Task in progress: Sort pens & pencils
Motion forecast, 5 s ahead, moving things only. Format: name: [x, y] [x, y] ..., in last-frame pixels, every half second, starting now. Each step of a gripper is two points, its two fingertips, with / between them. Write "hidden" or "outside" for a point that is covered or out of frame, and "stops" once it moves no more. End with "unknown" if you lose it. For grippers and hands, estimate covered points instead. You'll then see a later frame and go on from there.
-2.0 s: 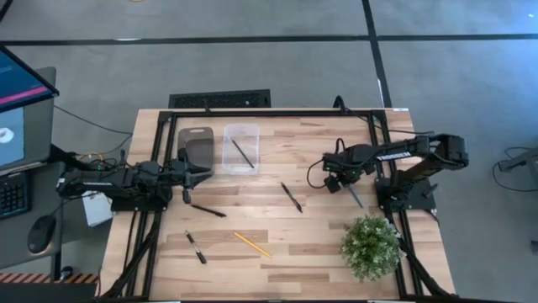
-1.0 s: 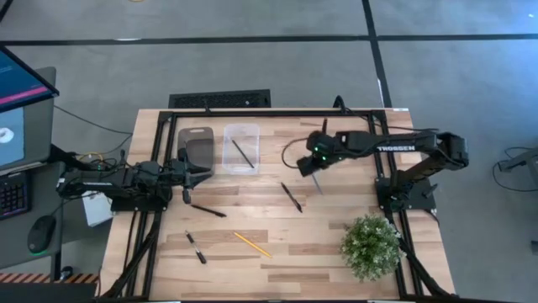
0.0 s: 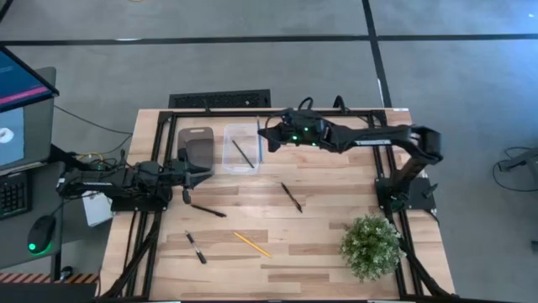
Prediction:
blue pencil: [259, 140] [252, 146] [247, 153] [245, 156] [243, 158] stops
robot's right gripper: [258, 131]/[259, 130] [239, 138]/[240, 137] [241, 147]/[242, 146] [242, 150]/[243, 149] [242, 150]/[243, 149] [237, 152]/[238, 151] [242, 152]/[243, 150] [269, 143]/[270, 140] [295, 151]/[296, 150] [294, 161]/[296, 159] [298, 160]/[300, 158]

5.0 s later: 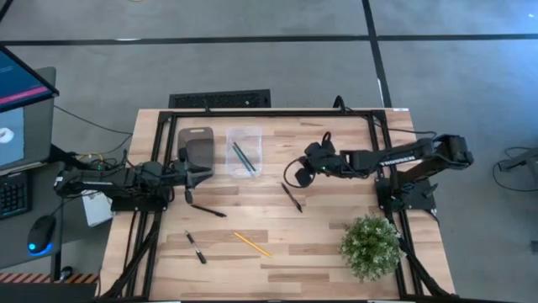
robot's left gripper: [212, 170]/[212, 175] [212, 170]/[212, 174] [211, 167]/[212, 174] [211, 168]/[212, 181] [213, 177]/[210, 193] [221, 191]/[217, 205] [216, 201]/[211, 214] [212, 203]/[209, 216] [213, 204]/[210, 217] stops

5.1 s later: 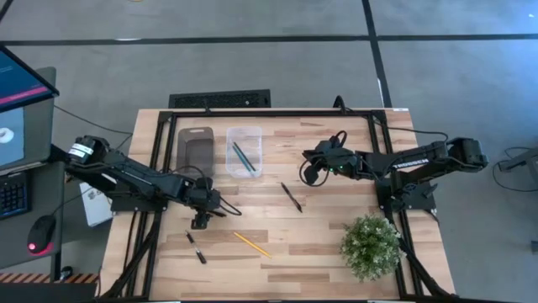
robot's left gripper: [215, 203]/[213, 216] [214, 204]/[213, 215] [213, 206]/[212, 214] [213, 207]/[211, 215] [212, 210]/[212, 214] [213, 212]/[212, 213] [215, 212]/[214, 213] [224, 216]/[223, 217] [220, 193]/[220, 194] [202, 166]/[201, 167] [193, 158]/[192, 159]

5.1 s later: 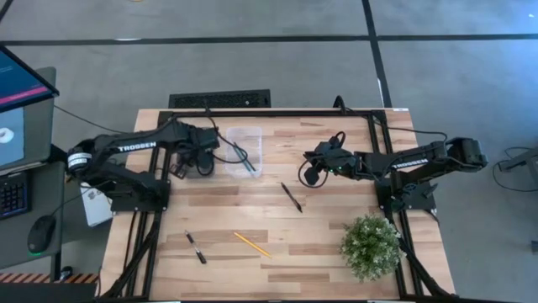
robot's left gripper: [195, 158]/[194, 159] [197, 161]/[196, 161] [201, 162]/[200, 163] [208, 159]/[207, 161] [208, 160]/[207, 162] [208, 159]/[206, 163] [207, 149]/[205, 153] [212, 166]/[211, 171] [211, 198]/[208, 203] [205, 221]/[202, 226] [198, 235]/[194, 240]

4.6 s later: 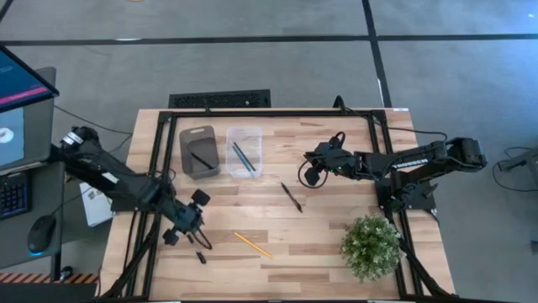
black and silver pen: [196, 247] [196, 247] [196, 247] [197, 247] [198, 246] [199, 245] [200, 244] [200, 244] [201, 243] [201, 243] [206, 239]
robot's left gripper: [204, 225]/[200, 230] [197, 236]/[193, 241] [195, 239]/[191, 243] [194, 239]/[190, 243] [202, 244]/[199, 248] [203, 243]/[200, 248] [201, 242]/[199, 244] [203, 241]/[201, 242] [203, 240]/[202, 241] [204, 241]/[204, 241] [207, 238]/[206, 239]

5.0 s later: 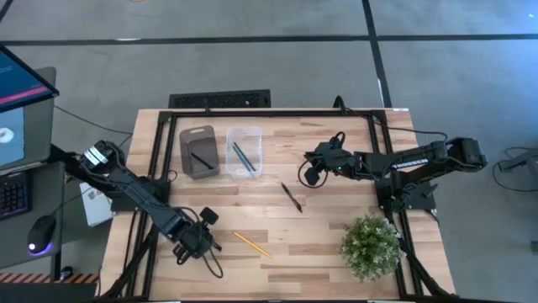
black and silver pen: [206, 239] [209, 230] [207, 190] [203, 162] [198, 157] hidden hidden hidden hidden hidden hidden
robot's left gripper: [207, 238]/[206, 239] [210, 228]/[209, 229] [212, 185]/[211, 186] [200, 158]/[200, 159] [195, 152]/[195, 152] [198, 157]/[197, 158] [203, 156]/[201, 157] [204, 156]/[202, 158] [204, 155]/[202, 157] [207, 148]/[206, 151] [228, 166]/[227, 169]

